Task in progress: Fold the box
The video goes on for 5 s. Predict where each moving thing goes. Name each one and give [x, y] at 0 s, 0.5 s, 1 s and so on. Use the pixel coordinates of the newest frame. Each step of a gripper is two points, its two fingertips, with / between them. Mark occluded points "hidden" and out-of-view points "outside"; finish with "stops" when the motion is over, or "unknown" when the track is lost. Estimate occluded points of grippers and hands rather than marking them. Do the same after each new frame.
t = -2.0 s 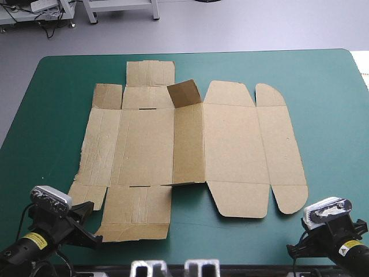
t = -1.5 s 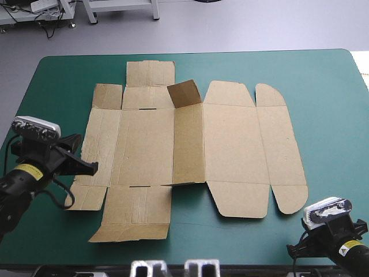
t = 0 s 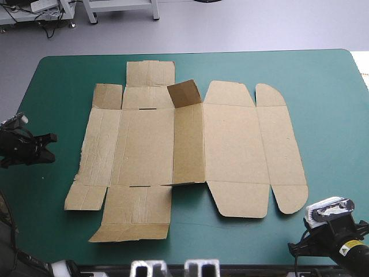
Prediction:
brown cardboard box: [186, 150] [186, 150] [186, 150] [186, 150] [189, 149] [194, 148] [199, 144] [183, 136] [192, 148] [200, 160] [207, 169]
left gripper: [55, 157]/[54, 161] [74, 160]/[60, 167] [84, 157]/[66, 168] [88, 157]/[70, 167] [94, 159]/[79, 167] [104, 161]/[94, 167] [120, 154]/[117, 156] [107, 129]/[104, 131] [128, 118]/[126, 121] [148, 107]/[147, 111] [164, 100]/[164, 104]
right gripper: [304, 221]/[308, 219] [305, 221]/[308, 219] [305, 221]/[308, 218] [305, 220]/[308, 218] [305, 220]/[308, 218] [305, 220]/[308, 218] [305, 220]/[308, 218] [306, 218]/[309, 216] [308, 210]/[312, 208] [310, 203]/[314, 200] [309, 183]/[313, 181]

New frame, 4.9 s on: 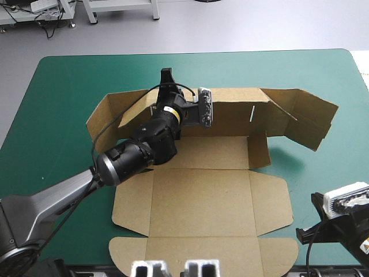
brown cardboard box: [206, 168] [207, 172] [207, 175] [206, 176] [204, 177] [202, 178] [200, 178] [200, 178] [199, 178] [201, 176] [202, 174]
left gripper: [164, 98]/[164, 103] [164, 104]/[164, 109] [164, 110]/[164, 115] stops
right gripper: [312, 197]/[316, 194] [299, 140]/[302, 137] [286, 83]/[288, 80] [277, 74]/[278, 71] [272, 98]/[272, 95] [266, 122]/[266, 119] [261, 137]/[261, 133] [257, 145]/[257, 142] [253, 153]/[253, 150] [252, 142]/[255, 139] [254, 133]/[259, 131]

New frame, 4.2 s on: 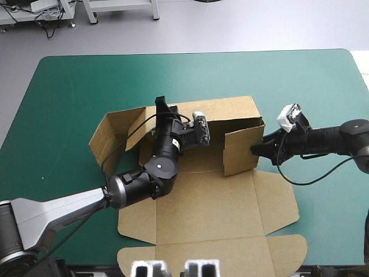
brown cardboard box: [199, 177] [202, 174] [202, 174] [197, 175] [197, 174] [199, 165] [205, 172] [204, 176] [202, 172] stops
left gripper: [163, 113]/[163, 118] [163, 113]/[163, 117] [163, 113]/[163, 117] [169, 104]/[169, 126] [189, 109]/[185, 137] [147, 67]/[151, 69] [66, 72]/[70, 72] [56, 81]/[60, 82] [57, 83]/[61, 84] [51, 94]/[55, 95] [48, 98]/[52, 99]
right gripper: [251, 151]/[251, 148] [253, 135]/[257, 133] [254, 131]/[260, 130] [245, 129]/[252, 128] [242, 127]/[249, 126] [246, 117]/[252, 116] [252, 119]/[257, 118] [244, 113]/[250, 114] [244, 101]/[255, 103] [250, 93]/[263, 95] [246, 104]/[259, 104]

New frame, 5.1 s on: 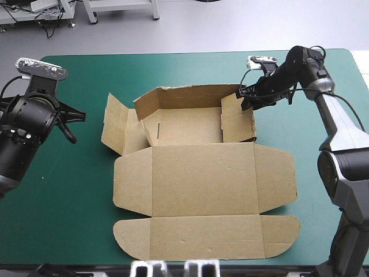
brown cardboard box: [201, 171] [202, 174] [205, 150] [208, 125] [212, 115] [211, 105] [210, 97] [219, 100] [227, 102] [219, 101] [204, 114]
left gripper: [48, 98]/[52, 99] [56, 91]/[60, 92] [55, 88]/[58, 89] [54, 84]/[56, 87] [54, 80]/[55, 83] [82, 69]/[83, 72] [102, 61]/[103, 65] [126, 63]/[127, 66] [156, 71]/[155, 74] [157, 67]/[149, 64] [146, 68]/[136, 66]
right gripper: [243, 109]/[255, 109] [239, 113]/[245, 112] [263, 81]/[271, 81] [288, 48]/[297, 48] [302, 26]/[313, 27] [291, 20]/[301, 20] [283, 15]/[292, 16] [279, 16]/[289, 17] [277, 18]/[287, 19] [270, 24]/[279, 25] [259, 44]/[267, 44]

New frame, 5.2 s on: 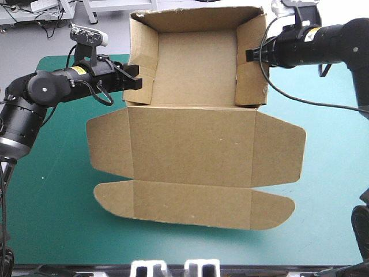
brown cardboard box: [195, 122] [197, 167] [200, 182] [201, 182] [200, 180] [199, 179] [199, 179] [199, 179] [213, 177] [276, 168] [317, 161]
left gripper: [138, 69]/[128, 70] [146, 119]/[140, 120] [154, 136]/[150, 136] [159, 136]/[151, 135] [163, 132]/[145, 130] [150, 106]/[137, 109] [117, 82]/[116, 86] [62, 136]/[65, 140] [59, 203]/[63, 206] [56, 202]/[60, 205] [58, 198]/[63, 201]
right gripper: [254, 55]/[261, 55] [244, 104]/[249, 103] [241, 122]/[246, 121] [241, 125]/[248, 123] [237, 125]/[253, 122] [237, 109]/[254, 105] [241, 95]/[259, 93] [240, 118]/[255, 115] [256, 127]/[261, 125] [324, 124]/[328, 124] [366, 117]/[368, 117]

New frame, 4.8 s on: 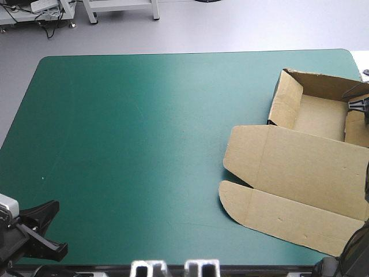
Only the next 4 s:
left gripper: [55, 201]/[59, 204] [61, 193]/[65, 196] [66, 195]/[70, 197] [77, 206]/[81, 209] [84, 216]/[88, 218] [85, 220]/[89, 222] stops
right gripper: [367, 123]/[368, 122] [367, 102]/[368, 103] [352, 108]/[353, 108] [308, 171]/[314, 168] [303, 215]/[307, 213] [300, 219]/[304, 217] stops

